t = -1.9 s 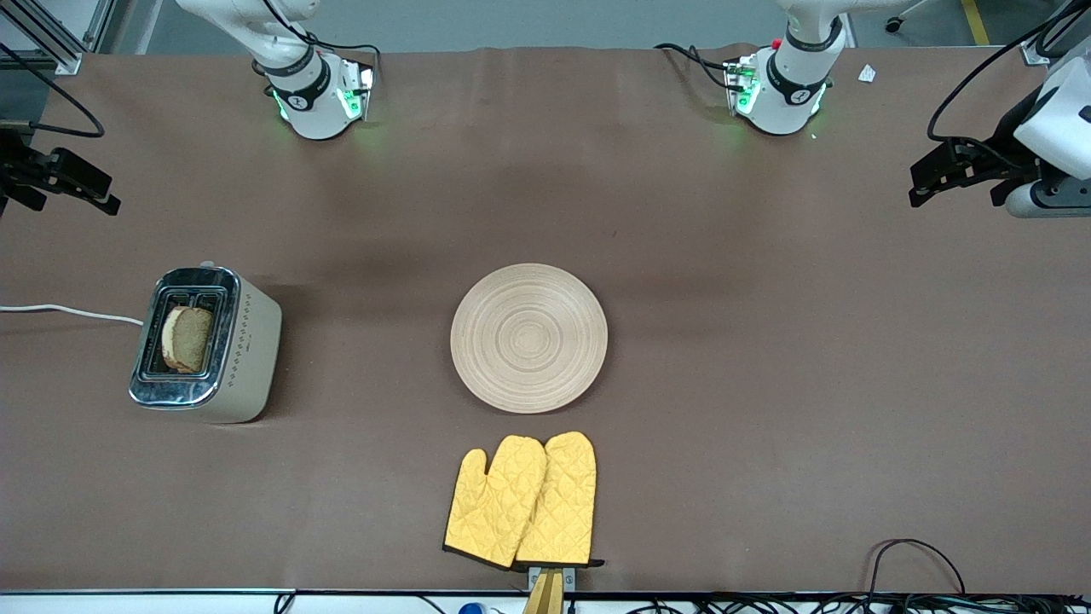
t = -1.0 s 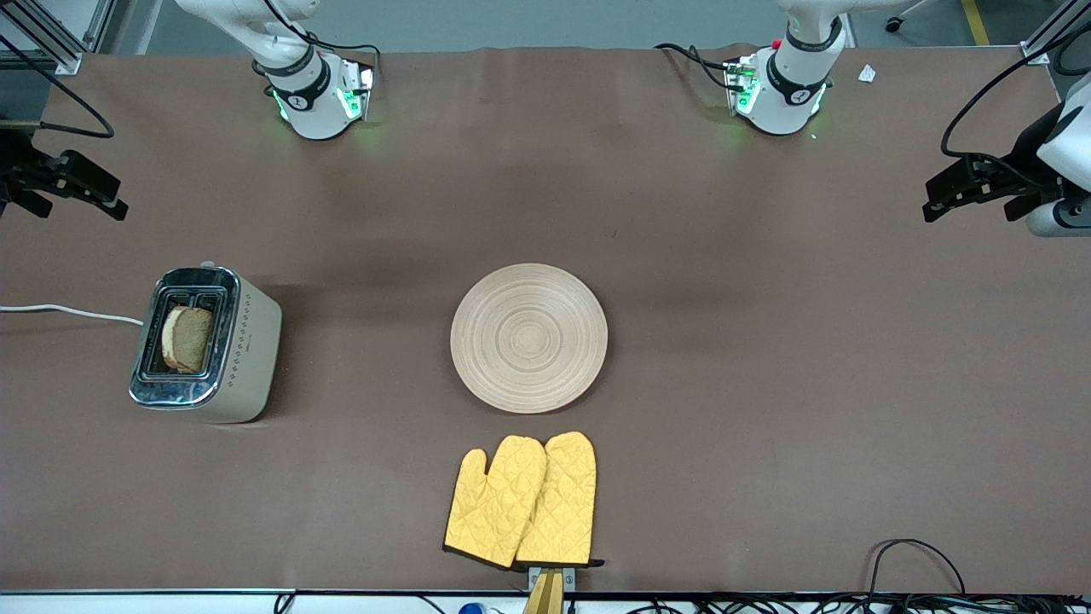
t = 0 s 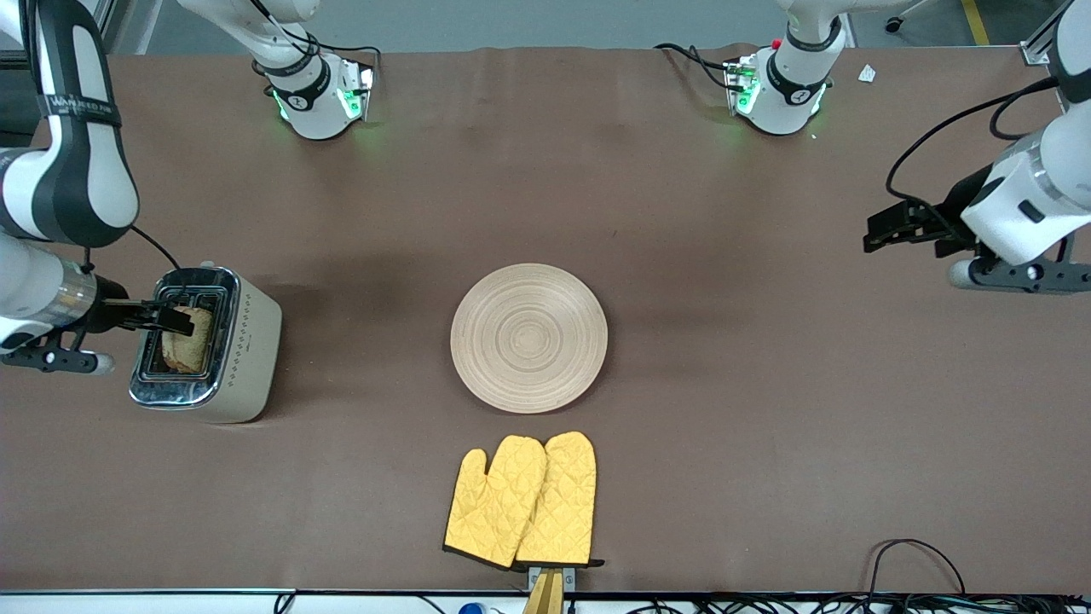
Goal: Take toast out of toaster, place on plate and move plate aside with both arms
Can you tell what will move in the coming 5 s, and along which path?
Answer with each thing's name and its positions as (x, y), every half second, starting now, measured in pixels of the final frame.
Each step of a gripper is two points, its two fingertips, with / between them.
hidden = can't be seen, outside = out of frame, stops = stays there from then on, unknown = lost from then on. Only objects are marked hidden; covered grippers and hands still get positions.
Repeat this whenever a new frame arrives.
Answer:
slice of toast: (188, 339) (188, 339) (181, 334) (175, 316) (197, 285) (299, 289) (420, 314) (486, 328) (496, 334) (525, 333) (542, 333)
robot's left gripper: (864, 248)/(929, 253) (817, 282)/(872, 289) (811, 300)/(864, 306) (799, 309)/(848, 314) (804, 314)/(849, 318) (813, 317)/(852, 319) (803, 321)/(840, 323) (799, 313)/(837, 317) (790, 317)/(825, 320) (743, 341)/(774, 340) (686, 346)/(713, 343)
robot's right gripper: (135, 324)/(187, 330) (164, 334)/(189, 336) (172, 336)/(177, 336) (129, 299)/(133, 299) (164, 267)/(170, 268) (280, 270)/(285, 270) (409, 291)/(413, 291) (487, 300)/(491, 300) (476, 304)/(501, 306) (438, 328)/(490, 339) (285, 342)/(342, 354)

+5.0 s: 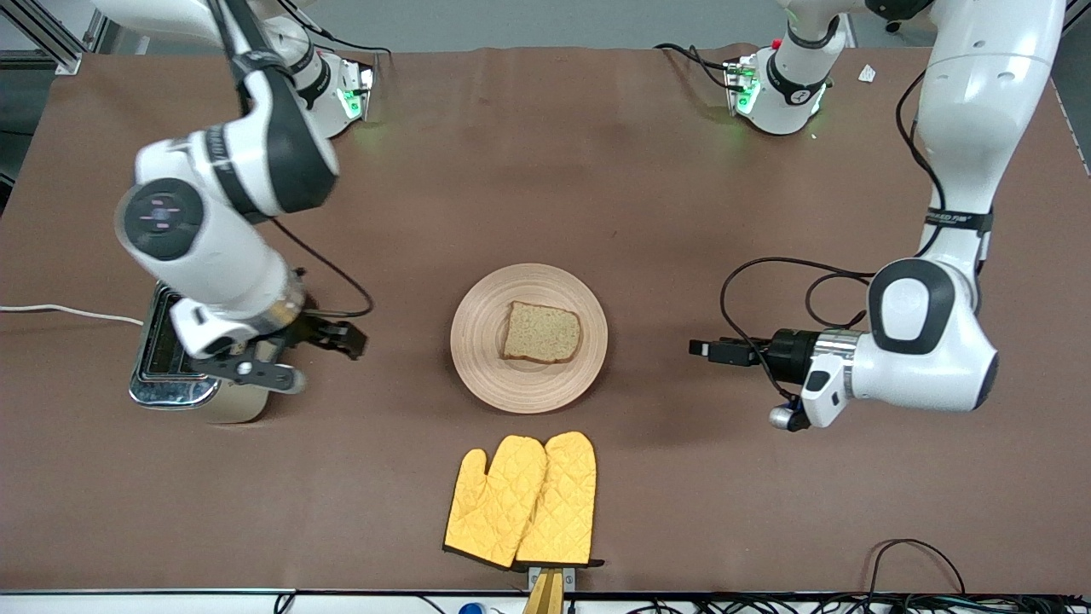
slice of toast: (542, 333) (542, 333) (542, 333) (542, 333) (541, 336) (577, 349) (666, 371) (780, 380) (820, 373) stops
round wooden plate: (528, 338) (528, 338) (528, 338) (528, 338) (529, 340) (566, 353) (656, 377) (775, 387) (817, 380) stops
robot's left gripper: (689, 346)/(716, 343) (651, 340)/(667, 344) (619, 343)/(630, 348) (595, 338)/(603, 342) (594, 338)/(596, 339) (613, 349)/(615, 350) (731, 364)/(732, 365) (861, 364)/(861, 364) (884, 355)/(885, 356) (897, 356)/(900, 358) (957, 358)/(977, 368)
robot's right gripper: (293, 342)/(351, 354) (159, 302)/(220, 309) (28, 236)/(97, 243) (35, 204)/(106, 209) stops

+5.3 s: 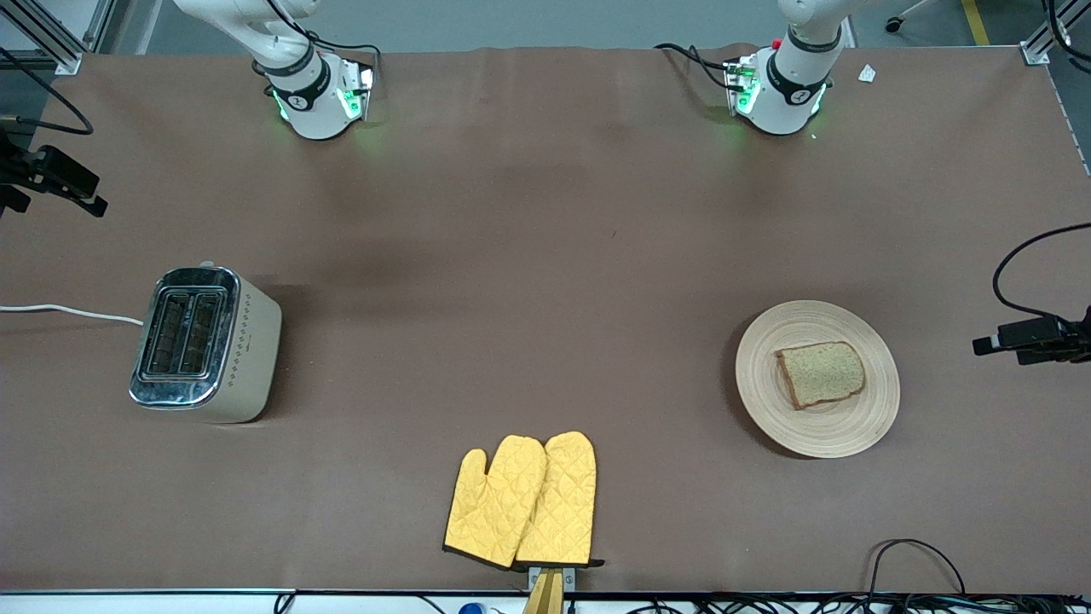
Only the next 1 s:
robot's left gripper: (975, 349)/(1017, 358) (904, 316)/(968, 314) (936, 260)/(1015, 260)

